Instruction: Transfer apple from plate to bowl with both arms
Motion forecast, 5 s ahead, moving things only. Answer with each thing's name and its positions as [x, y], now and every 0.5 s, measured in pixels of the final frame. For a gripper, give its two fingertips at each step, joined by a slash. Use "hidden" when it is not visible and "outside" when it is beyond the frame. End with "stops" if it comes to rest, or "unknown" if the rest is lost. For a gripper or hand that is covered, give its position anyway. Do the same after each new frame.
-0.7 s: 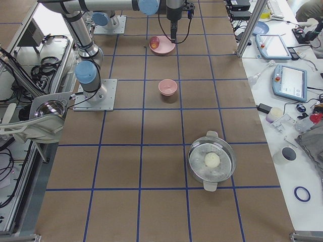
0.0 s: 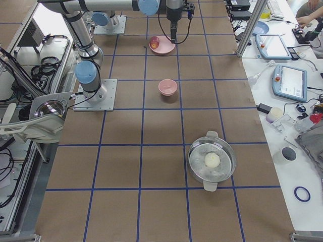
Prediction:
red apple: [154, 42] [154, 42] [154, 42] [154, 42] [154, 42] [155, 42] [158, 40] [161, 38] [164, 35] [167, 32] [170, 28]
small pink bowl: [168, 87] [168, 87] [168, 87] [168, 87] [168, 87] [168, 87] [168, 87] [168, 87] [168, 84] [168, 75] [168, 66]
robot's left gripper: outside outside outside [166, 10]/[167, 17] [158, 30]/[159, 37] [156, 36]/[157, 43] [156, 38]/[156, 44] [159, 37]/[160, 42] [167, 29]/[168, 34] [172, 23]/[173, 28] [172, 22]/[174, 28]
robot's right gripper: [174, 33]/[173, 43] [174, 33]/[174, 43] [174, 35]/[174, 44] [174, 35]/[174, 45] [176, 39]/[175, 49] [176, 60]/[175, 72] [170, 80]/[169, 91] [167, 89]/[166, 100] [168, 91]/[166, 97] [167, 91]/[167, 92] [166, 76]/[166, 76]

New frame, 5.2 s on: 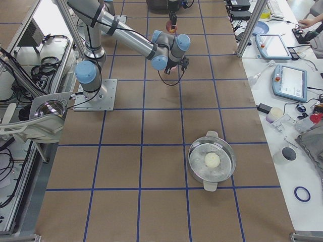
red apple: [171, 27] [171, 29] [170, 31] [170, 31] hidden [165, 50] [164, 53] [164, 56] [164, 58] stops
robot's left gripper: [172, 23]/[174, 28] [171, 25]/[173, 30] [170, 27]/[173, 32] [170, 27]/[173, 32] [169, 29]/[173, 34] [166, 42]/[171, 46] [163, 51]/[167, 56] [162, 54]/[166, 60] [163, 50]/[168, 57] [167, 32]/[170, 39] [168, 5]/[169, 11]
robot's right gripper: [166, 71]/[165, 72] [162, 67]/[162, 67] [162, 66]/[161, 66] [163, 65]/[162, 66] [170, 60]/[168, 70] [173, 58]/[172, 69] [173, 53]/[173, 64] [175, 50]/[175, 61] [176, 50]/[175, 60] [176, 48]/[175, 59] [176, 43]/[176, 54]

